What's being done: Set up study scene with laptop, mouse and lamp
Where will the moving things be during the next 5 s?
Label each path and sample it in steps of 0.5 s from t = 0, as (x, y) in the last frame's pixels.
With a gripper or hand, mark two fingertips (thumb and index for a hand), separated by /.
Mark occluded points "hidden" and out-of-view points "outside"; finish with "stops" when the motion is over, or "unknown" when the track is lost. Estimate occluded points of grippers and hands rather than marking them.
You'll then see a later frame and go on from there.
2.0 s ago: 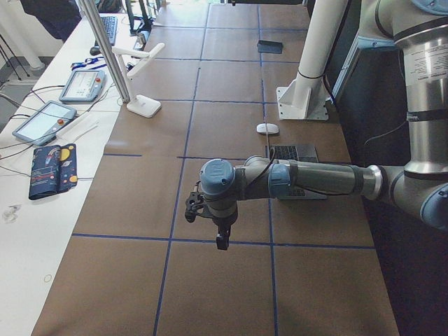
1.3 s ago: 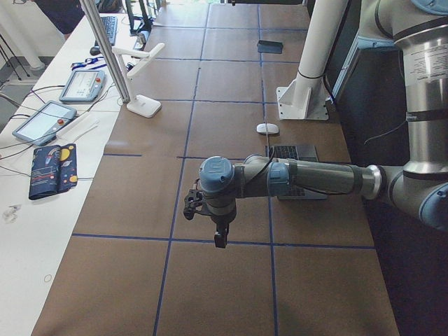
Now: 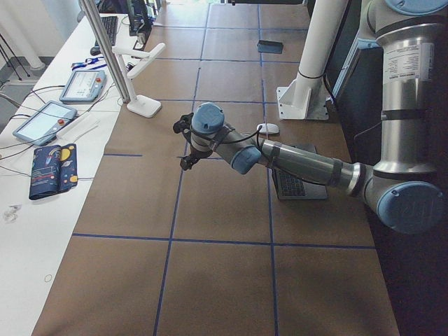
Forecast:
gray laptop: (295, 171) (295, 171) (295, 171) (295, 171) (295, 171) (292, 170) (280, 166) (269, 162) (254, 156) (233, 144) (212, 132)
robot's left gripper: (189, 169)/(208, 155) (216, 135)/(236, 126) (245, 130)/(266, 124) (253, 147)/(274, 142) (256, 154)/(275, 149) (265, 154)/(268, 153) (264, 147)/(265, 147) (255, 142)/(256, 142) (231, 131)/(233, 131) (200, 121)/(201, 121) (181, 105)/(183, 105)

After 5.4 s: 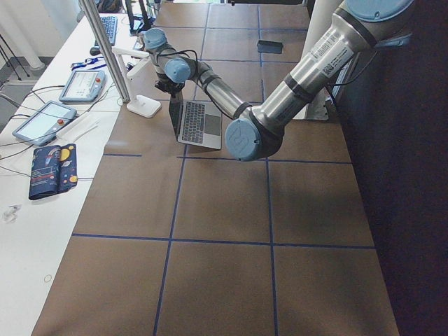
gray laptop: (196, 123) (190, 120) (185, 118) stops
robot's left gripper: (174, 97)/(175, 97) (164, 96)/(166, 96) (159, 94)/(171, 94) (165, 102)/(185, 99) (174, 134)/(191, 122) (179, 199)/(191, 179) (184, 231)/(193, 207) (183, 227)/(191, 202) (182, 223)/(191, 199) stops
robot's right gripper: (235, 6)/(234, 1) (235, 6)/(234, 1) (235, 6)/(234, 1) (234, 6)/(233, 0) (231, 5)/outside (229, 3)/outside (235, 9)/(237, 5) (248, 26)/(250, 21) (259, 40)/(260, 35) (264, 43)/(265, 38) (265, 43)/(265, 42)

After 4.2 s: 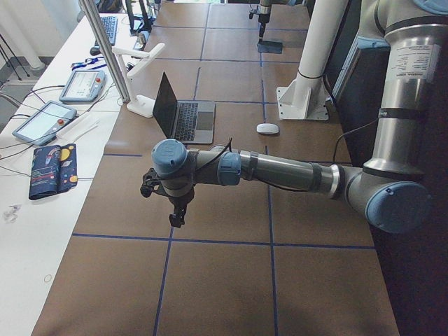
black mouse pad: (270, 47) (268, 49) (266, 51) (264, 52) (243, 66) (221, 80) (205, 90) (201, 92) stops
robot's left gripper: (182, 222)/(191, 198) (182, 222)/(191, 198) (183, 221)/(192, 197) (183, 221)/(191, 197) (183, 221)/(191, 197) (183, 218)/(192, 194) (184, 217)/(192, 192) (184, 217)/(192, 192) (183, 214)/(191, 190) (183, 198)/(195, 176) (200, 166)/(211, 147)
robot's right gripper: (262, 42)/(263, 37) (265, 44)/(266, 39) (265, 43)/(265, 43) (258, 46)/(258, 46) (239, 54)/(239, 54) (212, 75)/(212, 75) (197, 83)/(197, 83) (195, 85)/(195, 85) (195, 84)/(197, 82) (195, 69)/(199, 64) (205, 44)/(205, 39)

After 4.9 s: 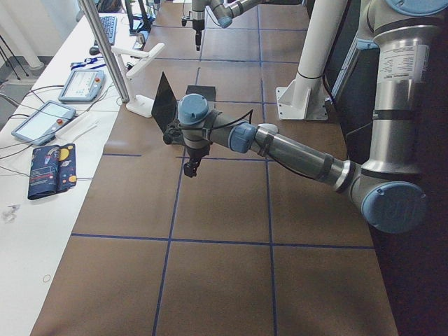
white computer mouse: (267, 129) (267, 129) (267, 129) (267, 129) (267, 129) (267, 129) (264, 125) (253, 116) (230, 102) (208, 87) (199, 84)
robot's left gripper: (195, 174)/(207, 155) (213, 151)/(222, 133) (231, 143)/(237, 126) (256, 138)/(259, 124) (271, 133)/(273, 120) (273, 136)/(274, 124) (270, 134)/(271, 125) (259, 118)/(260, 110) (233, 96)/(234, 89) (208, 88)/(210, 82) (203, 89)/(204, 82)
robot's right gripper: (201, 51)/(202, 46) (219, 23)/(217, 17) (238, 7)/(235, 0) stops

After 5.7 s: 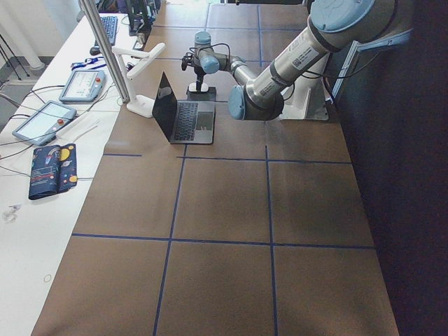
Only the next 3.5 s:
hand on the right: outside outside (71, 13)/(75, 16) (65, 18)/(68, 21) (58, 19)/(62, 21) (53, 16)/(57, 18) (55, 14)/(59, 16) (71, 14)/(74, 17)
robot's left gripper: (200, 93)/(202, 82) (212, 105)/(216, 93) (205, 137)/(214, 125) (194, 185)/(206, 169) (216, 227)/(222, 204) (223, 239)/(227, 215) stops

